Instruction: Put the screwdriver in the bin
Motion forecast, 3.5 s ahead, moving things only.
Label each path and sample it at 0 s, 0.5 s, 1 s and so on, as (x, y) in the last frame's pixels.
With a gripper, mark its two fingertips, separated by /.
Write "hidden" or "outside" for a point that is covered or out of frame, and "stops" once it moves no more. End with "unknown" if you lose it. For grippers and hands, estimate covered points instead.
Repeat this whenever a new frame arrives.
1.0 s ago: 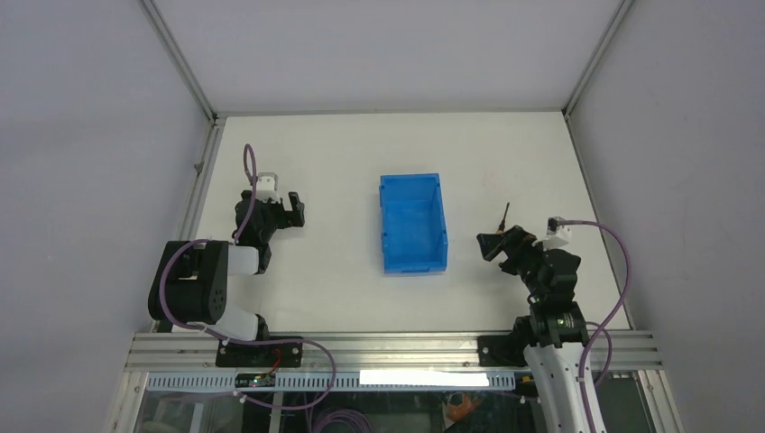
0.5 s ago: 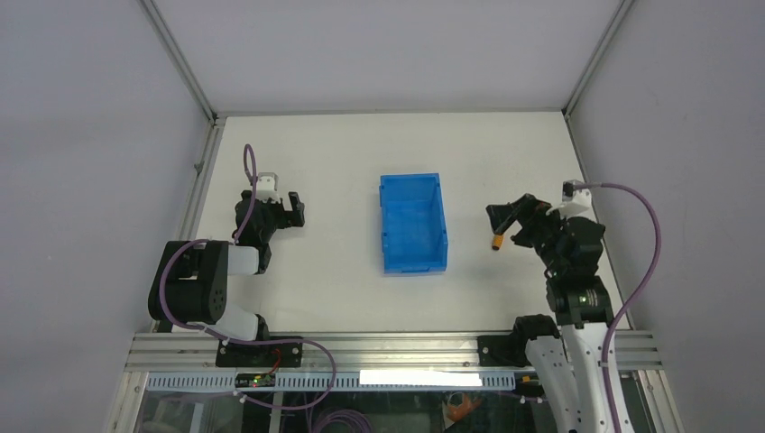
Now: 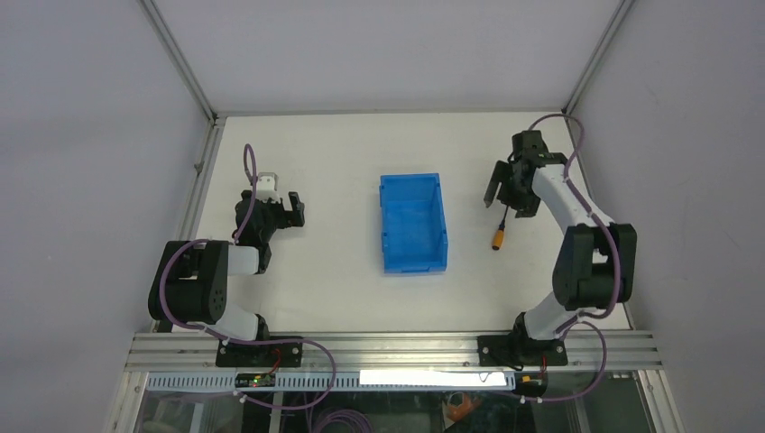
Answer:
orange-handled screwdriver: (502, 227) (502, 227) (481, 215) (424, 207) (408, 229) (409, 237) stops
right gripper: (486, 206)/(516, 216) (494, 224)/(508, 229) (477, 219)/(485, 221) (421, 212)/(430, 212) (402, 232)/(416, 232) (399, 235)/(422, 234) (436, 208)/(461, 211) (471, 244)/(493, 252)

